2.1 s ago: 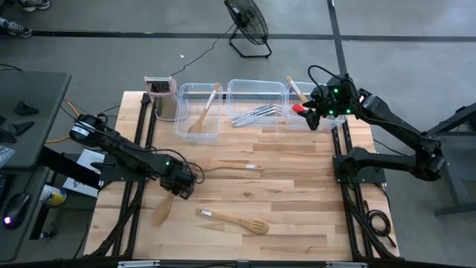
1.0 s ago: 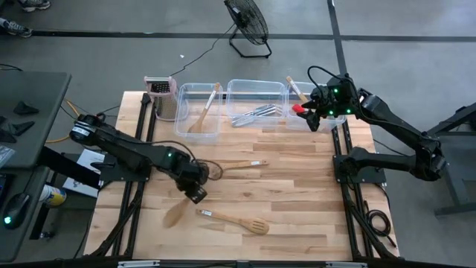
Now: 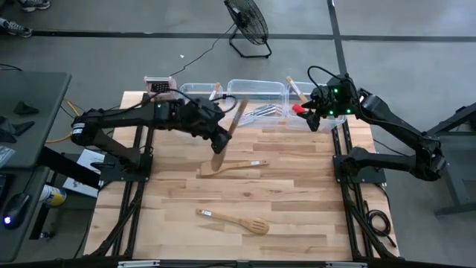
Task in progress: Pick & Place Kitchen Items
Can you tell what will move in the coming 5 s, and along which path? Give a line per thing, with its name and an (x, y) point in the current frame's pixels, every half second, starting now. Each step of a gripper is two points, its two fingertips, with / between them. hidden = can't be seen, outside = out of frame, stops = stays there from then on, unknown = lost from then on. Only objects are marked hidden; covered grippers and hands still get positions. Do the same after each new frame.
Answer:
solid wooden spoon: (228, 138) (236, 125) (233, 110) (219, 96) (209, 89) (205, 94) (205, 103) (204, 107) stops
robot's left gripper: (228, 133)/(230, 136) (238, 123)/(239, 126) (234, 108)/(236, 110) (217, 94)/(219, 95) (203, 84)/(207, 86) (203, 89)/(206, 90) (204, 99)/(207, 100) (201, 102)/(205, 104) (201, 104)/(205, 106) (200, 104)/(207, 107) (208, 97)/(215, 101)

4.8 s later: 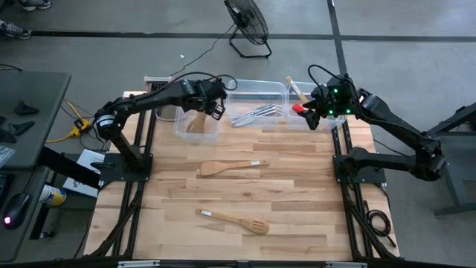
robot's left gripper: (202, 100)/(208, 104) (221, 102)/(226, 108) (229, 115)/(232, 123) (233, 123)/(235, 134) (239, 133)/(241, 145) (234, 149)/(234, 161) (232, 157)/(233, 169) (229, 159)/(230, 171) (229, 160)/(230, 171) (226, 163)/(227, 170) (226, 165)/(226, 169)

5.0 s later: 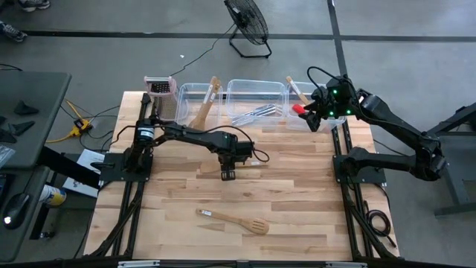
flat wooden spatula: (229, 165) (228, 168) (229, 189) (230, 199) stops
robot's left gripper: (226, 165)/(226, 169) (224, 164)/(225, 168) (222, 161)/(222, 164) (223, 158)/(223, 158) (223, 158)/(224, 161) (224, 173)/(226, 183) (225, 188)/(228, 199) (227, 192)/(231, 202) (225, 193)/(229, 206) (224, 195)/(226, 204) (222, 196)/(224, 203)

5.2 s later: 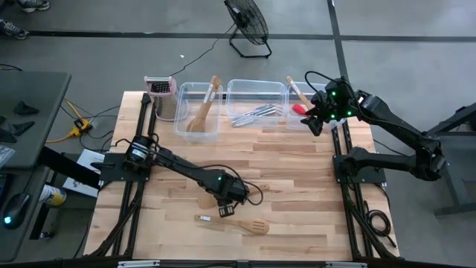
flat wooden spatula: (229, 196) (229, 196) (227, 183) (224, 169) (222, 146) (213, 112) (206, 94) (205, 102) (204, 104) (206, 107) (207, 108)
robot's left gripper: (223, 197)/(223, 201) (222, 196)/(223, 201) (223, 192)/(224, 197) (222, 184)/(224, 188) (219, 153)/(222, 157) (212, 117)/(216, 119) (201, 93)/(205, 95) (201, 103)/(205, 105) (198, 108)/(203, 110) stops

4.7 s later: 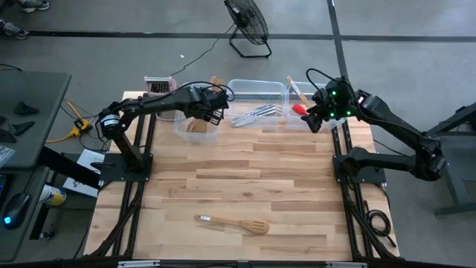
robot's left gripper: (196, 108)/(204, 111) (197, 109)/(205, 114) (205, 119)/(209, 125) (216, 137)/(220, 148) (226, 158)/(226, 173) (228, 186)/(227, 201) (230, 210)/(227, 226) (225, 214)/(224, 229) (222, 210)/(220, 225) (220, 211)/(218, 224) (219, 215)/(218, 223)

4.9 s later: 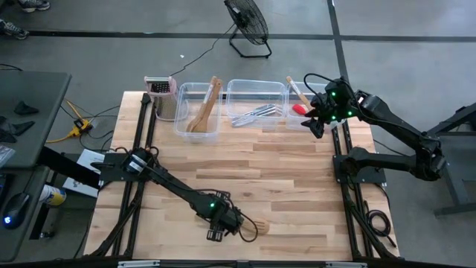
slotted wooden spoon: (237, 223) (238, 222) (238, 222) (238, 220) (234, 215) (232, 209) (232, 180) (233, 152) (233, 123) (223, 98) (213, 94)
robot's left gripper: (219, 214)/(218, 223) (219, 217)/(219, 222) (220, 217)/(219, 221) (221, 214)/(220, 218) (220, 211)/(220, 215) (219, 205)/(219, 209) (222, 190)/(223, 194) (225, 156)/(227, 160) (221, 129)/(224, 132) (213, 104)/(216, 107) (202, 100)/(206, 102)

